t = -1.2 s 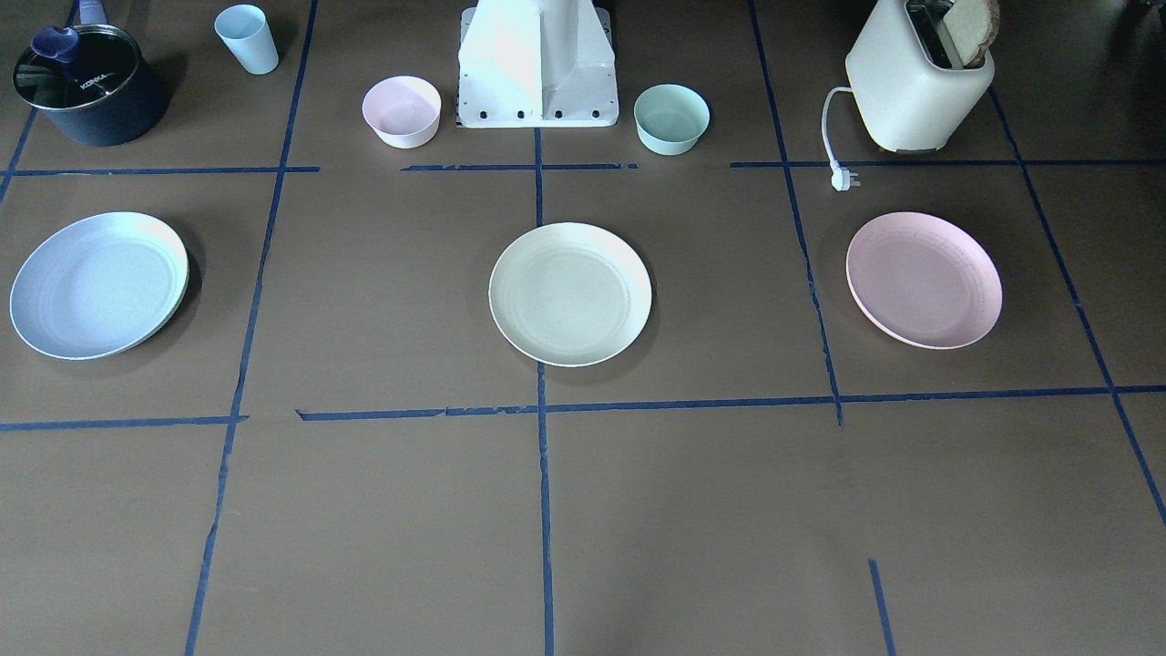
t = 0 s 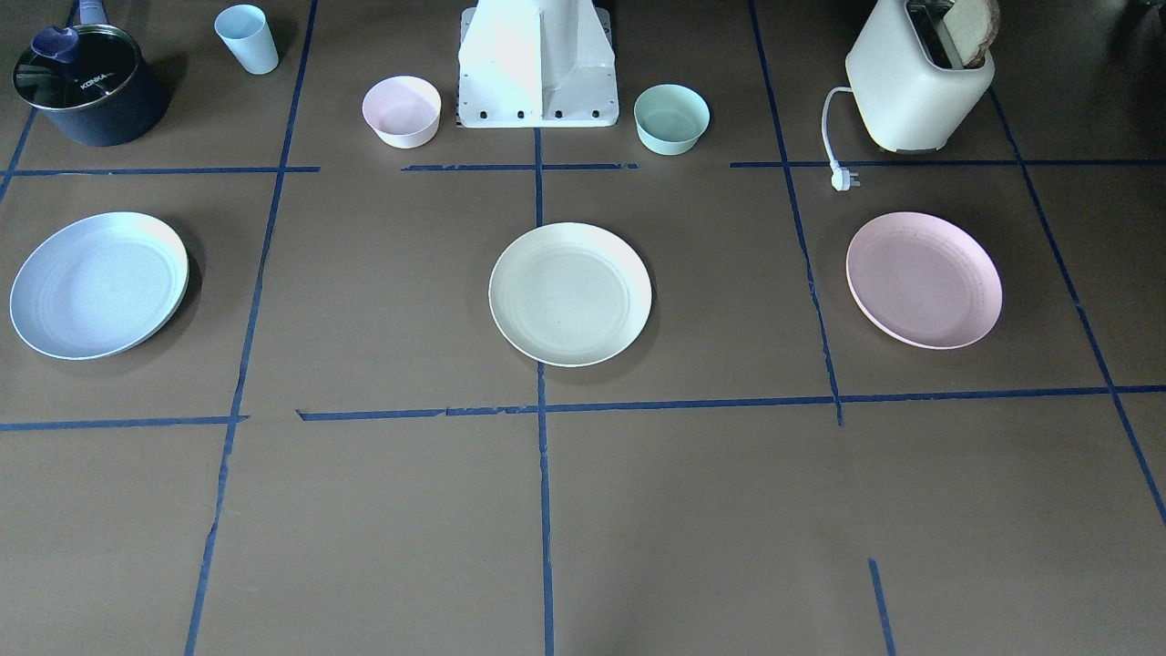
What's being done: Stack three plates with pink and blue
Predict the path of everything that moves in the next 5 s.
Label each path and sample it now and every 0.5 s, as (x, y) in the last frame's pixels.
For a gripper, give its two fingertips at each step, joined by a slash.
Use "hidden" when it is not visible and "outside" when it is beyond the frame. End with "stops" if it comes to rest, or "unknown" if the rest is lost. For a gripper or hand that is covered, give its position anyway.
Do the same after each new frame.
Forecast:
pink plate: (924, 281) (924, 281) (924, 281) (924, 281) (924, 281) (924, 281) (924, 281) (923, 281) (921, 277) (933, 277) (835, 276)
robot's left gripper: outside outside outside (1119, 251)/(1063, 253) (1041, 256)/(989, 261) (1016, 268)/(966, 274) (1005, 270)/(959, 275) (981, 275)/(972, 276) (987, 262)/(983, 263) (1006, 253)/(1004, 253) (964, 262)/(961, 263)

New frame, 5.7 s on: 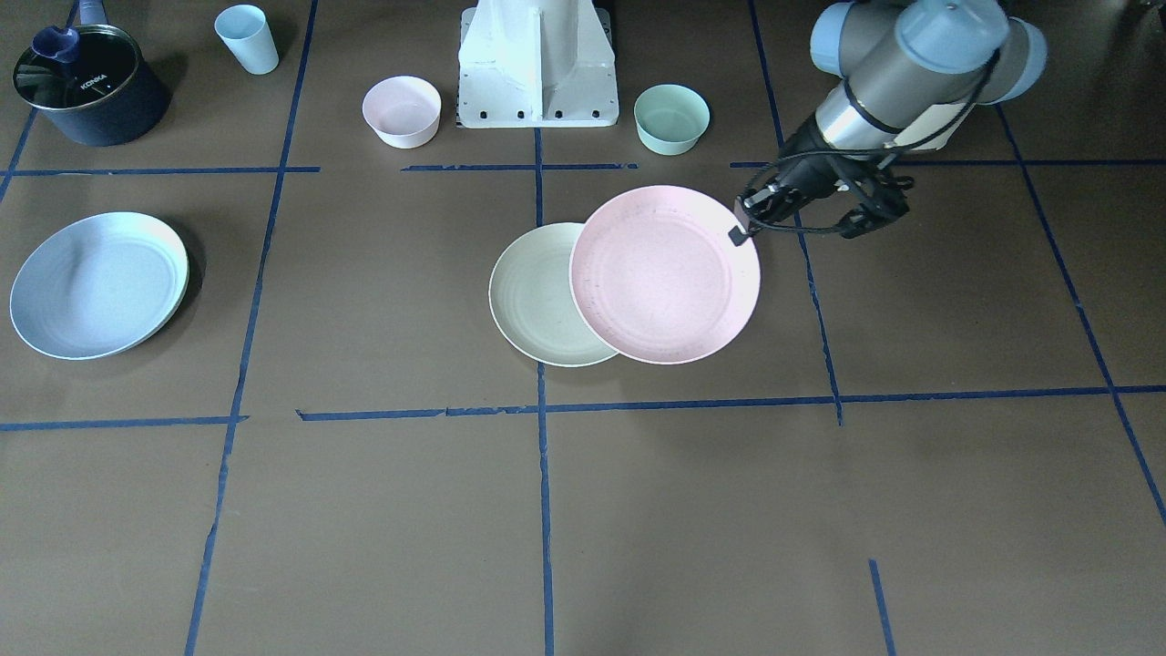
pink plate: (665, 275) (627, 281) (589, 287) (570, 290) stops
light blue plate: (98, 286) (98, 286) (98, 286) (98, 286) (98, 286) (98, 286) (99, 290) (107, 297) (135, 301) (194, 301) (333, 304)
robot's left gripper: (740, 242)/(738, 243) (642, 233)/(639, 234) (637, 241)/(630, 243) (659, 226)/(615, 237) (677, 215)/(628, 229) (703, 214)/(654, 228) (708, 214)/(659, 228) (740, 218)/(691, 232) (854, 235)/(796, 241) (984, 255)/(921, 254) (1088, 275)/(1025, 271)
robot's right gripper: outside outside outside outside (19, 303)/outside (30, 303)/outside (24, 308)/(5, 308) (24, 301)/(19, 301) (62, 298)/(59, 298) (131, 313)/(128, 314) (275, 311)/(272, 311)

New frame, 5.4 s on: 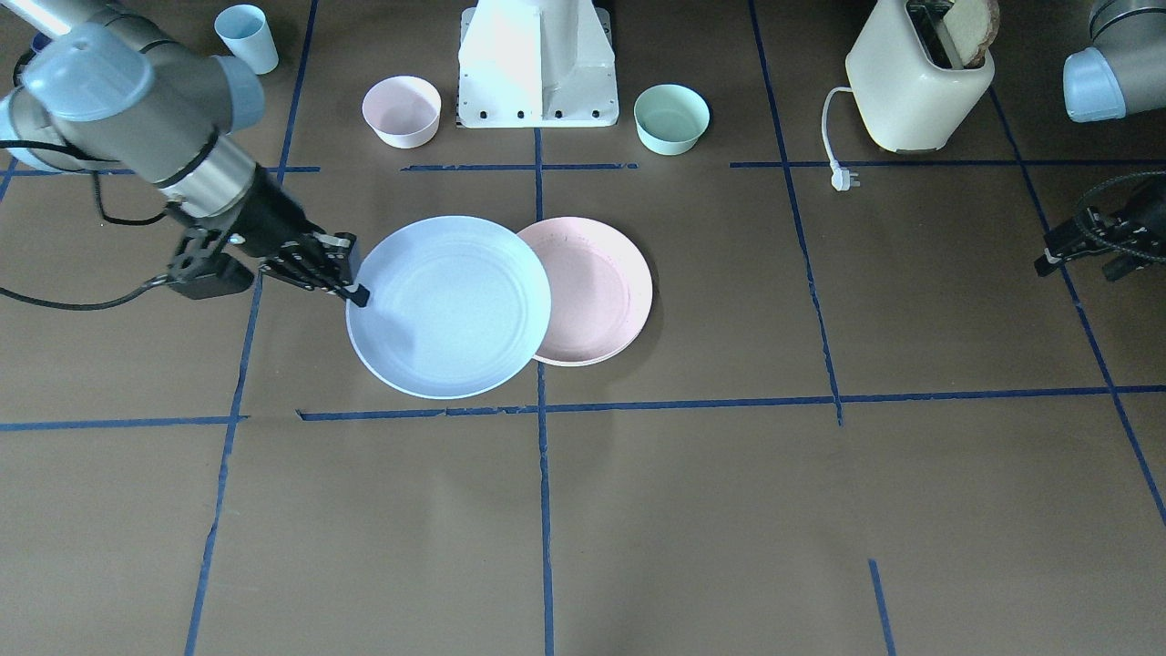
light blue plate: (448, 306) (488, 300) (528, 293) (568, 286) stops
robot's left gripper: (1103, 276)/(1040, 271) (1104, 274)/(1042, 270) (1102, 273)/(1041, 269) (1102, 273)/(1041, 269) (1103, 273)/(1041, 269) (1137, 270)/(1073, 264) outside/(1147, 243) outside stops
robot's right gripper: (402, 300)/(399, 300) (471, 278)/(468, 279) (481, 271)/(477, 272) (493, 274)/(479, 276) (502, 276)/(448, 284) (404, 308)/(335, 312) (197, 321)/(114, 333) outside outside outside outside

